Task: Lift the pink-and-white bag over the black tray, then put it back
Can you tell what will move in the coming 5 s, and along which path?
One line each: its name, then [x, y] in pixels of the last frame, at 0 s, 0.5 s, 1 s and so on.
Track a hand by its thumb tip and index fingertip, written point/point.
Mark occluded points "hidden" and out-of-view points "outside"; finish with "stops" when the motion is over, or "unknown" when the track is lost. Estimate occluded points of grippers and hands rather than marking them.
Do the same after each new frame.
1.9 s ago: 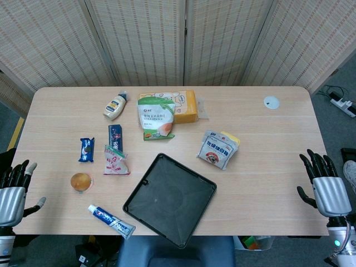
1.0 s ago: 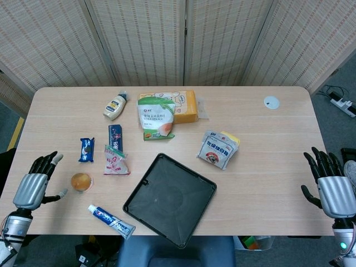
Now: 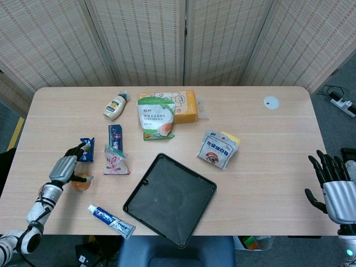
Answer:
pink-and-white bag: [116, 162] [116, 162] [116, 162] [117, 163] [119, 165] [120, 171] [122, 178] [123, 181] [122, 181] [119, 174] [121, 170]
left robot hand: [92, 177]/[89, 146] [104, 177]/[101, 146] [110, 177]/[108, 146] [114, 178]/[112, 146] [117, 179]/[114, 150] [119, 183]/[117, 157] [120, 190]/[120, 165] [121, 192]/[121, 168] [121, 192]/[121, 170] [118, 186]/[117, 164] [118, 180]/[119, 160]
right robot hand: [306, 190]/[310, 157] [310, 191]/[314, 157] [311, 190]/[315, 157] [312, 191]/[317, 157] [314, 191]/[320, 157] [314, 191]/[320, 157] [315, 191]/[321, 157] [315, 190]/[321, 156] [316, 189]/[323, 156] [315, 188]/[322, 154] [314, 186]/[321, 152]

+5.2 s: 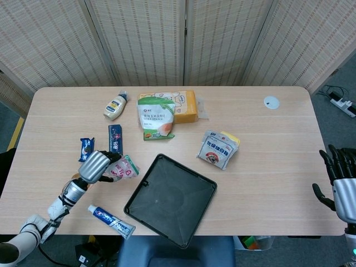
pink-and-white bag: [123, 168] [135, 174] [138, 180] [137, 183] [135, 184] [137, 187] [139, 185] [147, 187] [139, 177] [125, 164] [121, 159]
left robot hand: [120, 178]/[122, 158] [127, 179]/[137, 165] [132, 183]/[143, 173] [133, 185]/[144, 178] [132, 187]/[144, 180] [135, 191]/[147, 185] [136, 189]/[148, 182] [140, 190]/[152, 180] [134, 185]/[140, 167] [123, 176]/[122, 154] [116, 170]/[117, 150]
right robot hand: [314, 185]/[320, 151] [315, 185]/[322, 151] [316, 185]/[324, 151] [318, 186]/[326, 152] [320, 186]/[329, 152] [321, 187]/[330, 153] [322, 187]/[333, 154] [324, 187]/[335, 154] [323, 187]/[333, 154] stops

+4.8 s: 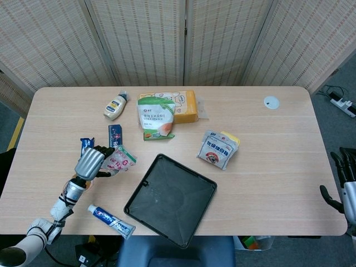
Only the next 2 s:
pink-and-white bag: [119, 160] [123, 159] [128, 164] stops
left robot hand: [116, 172]/[116, 150] [116, 167]/[118, 149] [113, 165]/[119, 140] [105, 159]/[106, 131] [63, 167]/[55, 136]
right robot hand: [322, 187]/[332, 153] [322, 187]/[332, 153] [323, 187]/[333, 153] [318, 188]/[325, 154] [306, 188]/[311, 154]

